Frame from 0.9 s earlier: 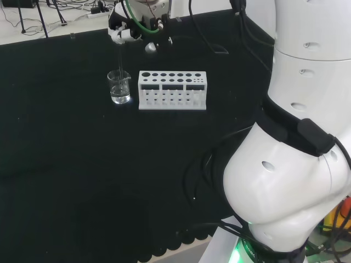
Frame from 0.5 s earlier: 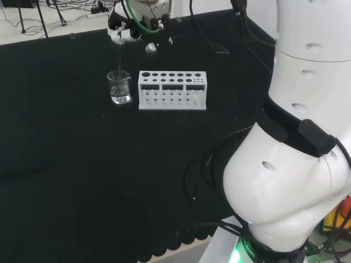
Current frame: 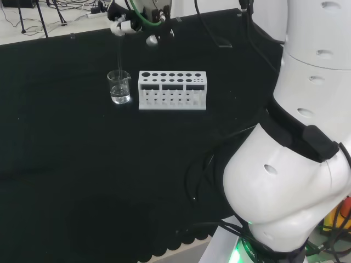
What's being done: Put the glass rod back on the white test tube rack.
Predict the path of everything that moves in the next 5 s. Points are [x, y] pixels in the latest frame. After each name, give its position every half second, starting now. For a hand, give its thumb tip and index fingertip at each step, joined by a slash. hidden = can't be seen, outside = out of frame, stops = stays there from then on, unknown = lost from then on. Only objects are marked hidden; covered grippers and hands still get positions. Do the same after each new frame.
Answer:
glass rod: [120, 55] [117, 40] [124, 35] [145, 32] [147, 35] [144, 39] [145, 41] [145, 44] [144, 51] [143, 58] [145, 60]
five-fingered robot hand: [120, 28]/[115, 27] [117, 13]/[112, 11] [124, 6]/[119, 5] [145, 4]/[141, 3] [147, 8]/[142, 7] [145, 12]/[140, 11] [145, 13]/[140, 12] [145, 16]/[140, 15] [144, 24]/[139, 23] [143, 31]/[138, 30] [145, 34]/[140, 33]

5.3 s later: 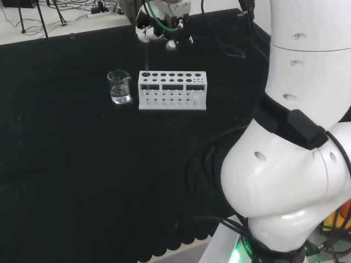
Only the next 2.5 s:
five-fingered robot hand: [147, 35]/[141, 34] [149, 37]/[144, 36] [148, 36]/[143, 34] [148, 35]/[143, 34] [148, 40]/[143, 38] [152, 43]/[142, 28]

